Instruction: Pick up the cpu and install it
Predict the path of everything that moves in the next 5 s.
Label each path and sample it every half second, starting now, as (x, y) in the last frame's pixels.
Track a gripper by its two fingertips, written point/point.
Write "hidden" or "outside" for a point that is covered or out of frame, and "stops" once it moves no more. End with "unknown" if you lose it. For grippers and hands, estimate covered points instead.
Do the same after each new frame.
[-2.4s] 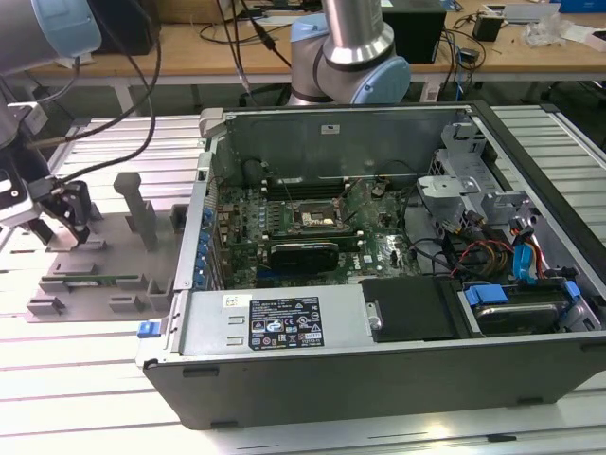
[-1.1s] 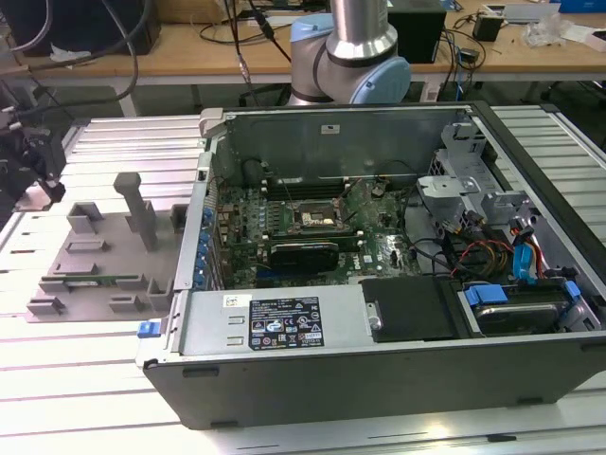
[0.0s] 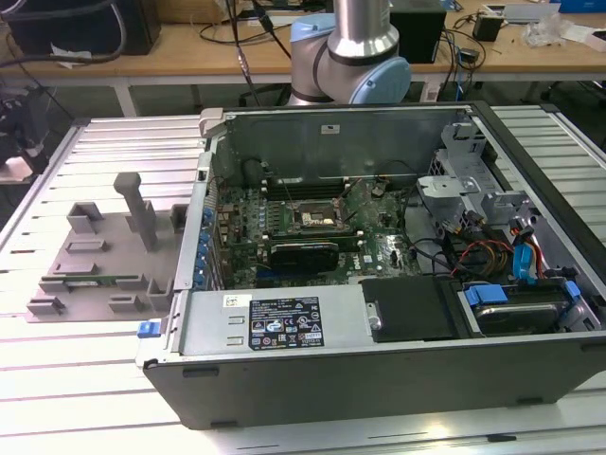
square silver CPU: (14, 171) (9, 159) (5, 148) (0, 136) hidden hidden hidden hidden hidden hidden hidden
gripper: (38, 167)/(1, 169) (31, 156)/outside (24, 146)/outside (16, 132)/outside (9, 121)/outside (0, 107)/outside outside outside outside outside outside

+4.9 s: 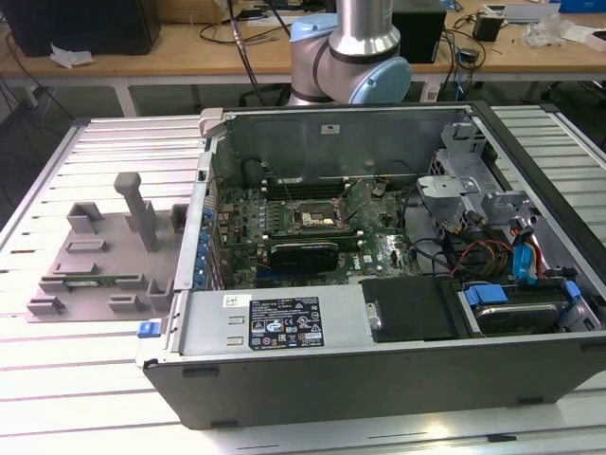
square silver CPU: hidden hidden hidden hidden hidden (13, 49) (44, 54) (76, 60) (108, 65) (139, 71) (173, 77)
gripper: outside outside outside outside (8, 46)/outside (35, 46)/outside (64, 46)/(17, 48) (102, 54)/(56, 56) (132, 63)/(86, 64) (171, 73)/(127, 74) (206, 79)/(163, 81)

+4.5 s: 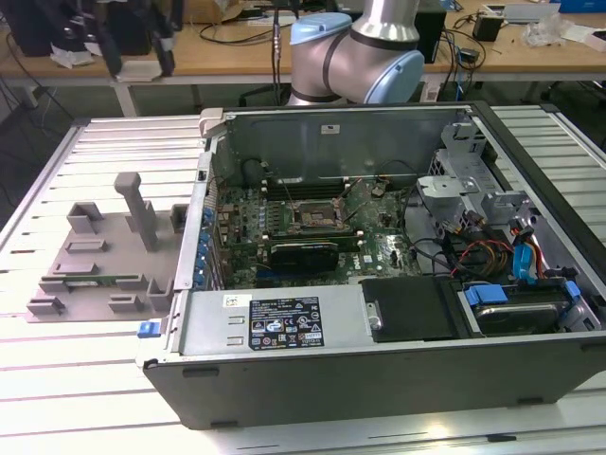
square silver CPU: (139, 71) (173, 77) (213, 80) (245, 81) (273, 82) (293, 82) (299, 88) (302, 95) (306, 103) (309, 111) (312, 121)
gripper: (171, 73)/(127, 74) (206, 79)/(163, 81) (240, 82)/(197, 84) (275, 84)/(232, 86) (303, 85)/(261, 87) (321, 86)/(279, 87) (322, 92)/(280, 93) (325, 101)/(285, 102) (327, 109)/(288, 109) (330, 117)/(291, 117) (332, 125)/(294, 126)

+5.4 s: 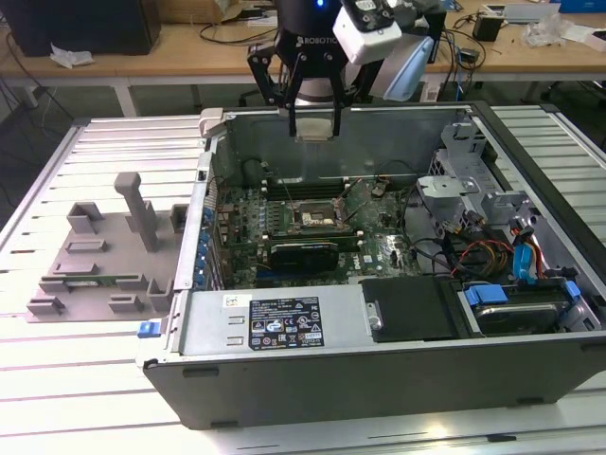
square silver CPU: (314, 130) (316, 135) (317, 141) (319, 146) (320, 152) (320, 157) (319, 162) (319, 168) (318, 173) stops
gripper: (334, 135)/(297, 135) (337, 143)/(301, 143) (338, 147)/(304, 147) (338, 151)/(304, 151) (337, 158)/(304, 158) (336, 164)/(304, 165) (335, 169)/(303, 171) (335, 173)/(304, 176) (334, 176)/(303, 179) stops

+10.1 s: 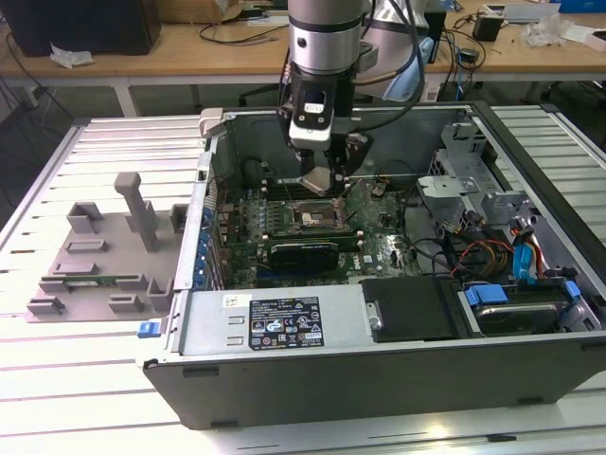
gripper: (334, 190)/(311, 176) (333, 191)/(312, 176) (332, 192)/(314, 175) (331, 193)/(316, 175) (330, 194)/(317, 175) (328, 195)/(320, 176) (326, 197)/(321, 177) (326, 200)/(321, 179) (326, 200)/(321, 180) (326, 203)/(321, 184) (325, 206)/(320, 187)

